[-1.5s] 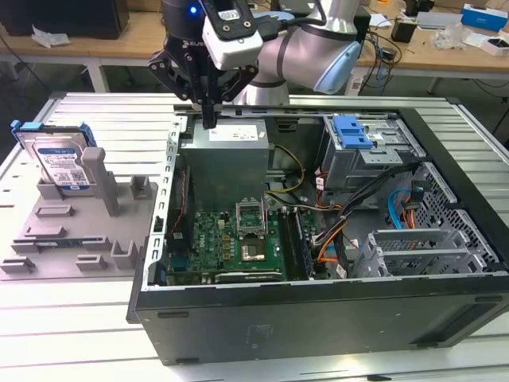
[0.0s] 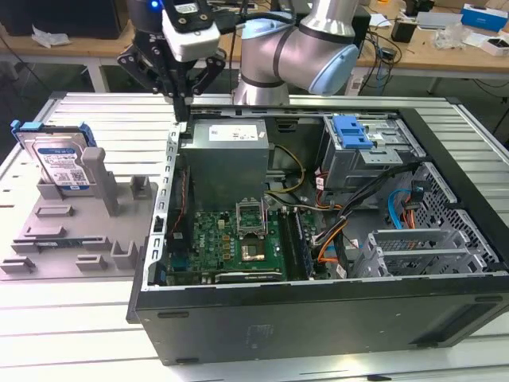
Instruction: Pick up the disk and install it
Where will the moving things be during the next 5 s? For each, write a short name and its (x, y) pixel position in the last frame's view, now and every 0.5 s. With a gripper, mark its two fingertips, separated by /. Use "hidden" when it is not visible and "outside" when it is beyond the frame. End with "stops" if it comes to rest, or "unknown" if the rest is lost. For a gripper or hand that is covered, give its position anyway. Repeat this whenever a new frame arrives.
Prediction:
gripper: (186, 118)/(186, 118) (172, 116)/(171, 116) (156, 114)/(155, 114) (145, 113)/(145, 113) (129, 112)/(129, 112) (115, 111)/(115, 111) (102, 111)/(101, 111) (92, 111)/(91, 111) (82, 111)/(82, 111) stops

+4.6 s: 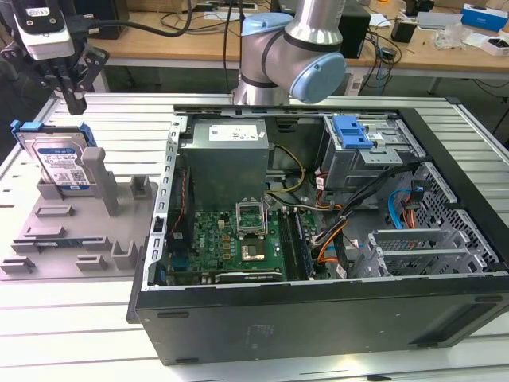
gripper: (79, 111)/(79, 111) (79, 111)/(78, 111) (79, 111)/(78, 111) (78, 111)/(78, 111) (78, 111)/(77, 111) (77, 113)/(76, 113) (76, 114)/(76, 115) (76, 116)/(76, 116) (86, 114)/(66, 122) (89, 113)/(64, 126) (90, 113)/(67, 128)

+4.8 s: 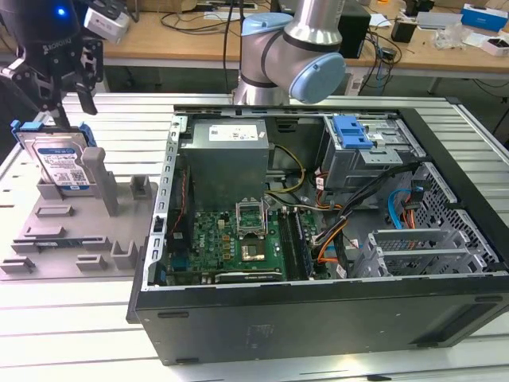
gripper: (90, 113)/(66, 127) (90, 114)/(69, 128) (93, 114)/(73, 130) (93, 115)/(78, 131) (93, 116)/(80, 132) (92, 116)/(83, 133) (92, 116)/(83, 133) (95, 111)/(87, 127) (94, 109)/(85, 124) (89, 108)/(79, 123) (79, 107)/(69, 122)

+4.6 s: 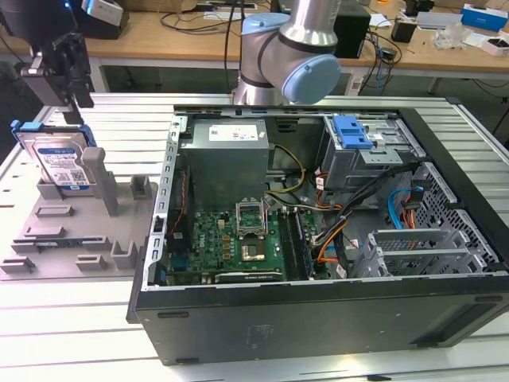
gripper: (88, 107)/(78, 123) (77, 106)/(67, 121) (62, 106)/(50, 121) (47, 107)/(34, 122) (45, 109)/(33, 124) (45, 110)/(32, 126) (42, 112)/(29, 127) (40, 115)/(27, 131) (42, 118)/(29, 134) (42, 121)/(29, 137) (43, 124)/(30, 139)

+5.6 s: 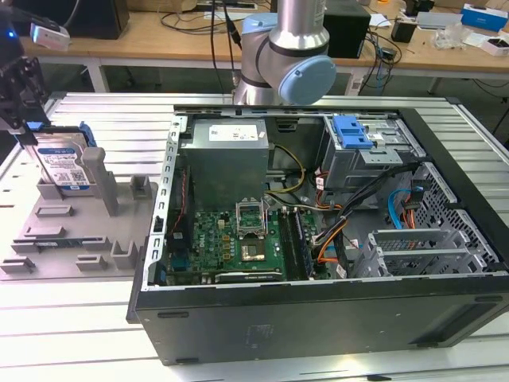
gripper: (43, 126)/(31, 142) (45, 129)/(32, 145) (46, 132)/(34, 148) (47, 135)/(35, 151) stops

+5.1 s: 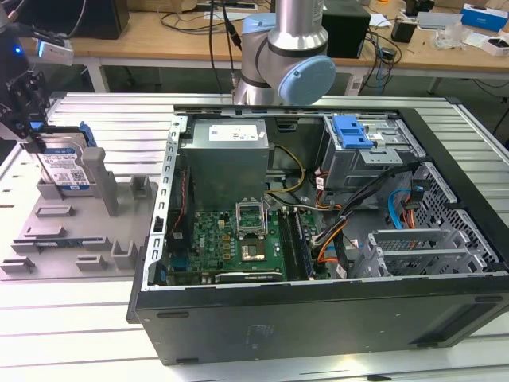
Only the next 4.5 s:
hard disk in blue caddy: (60, 158) (60, 158) (60, 158) (60, 158) (60, 158) (60, 158) (59, 152) (56, 146) (54, 139) (50, 130)
gripper: (47, 138)/(37, 151) (47, 138)/(37, 151) (47, 138)/(37, 151) (46, 140)/(39, 150) (46, 140)/(39, 150) (46, 140)/(39, 150) (46, 140)/(39, 150) (43, 134)/(35, 144) (37, 122)/(29, 132) (30, 105)/(22, 115)

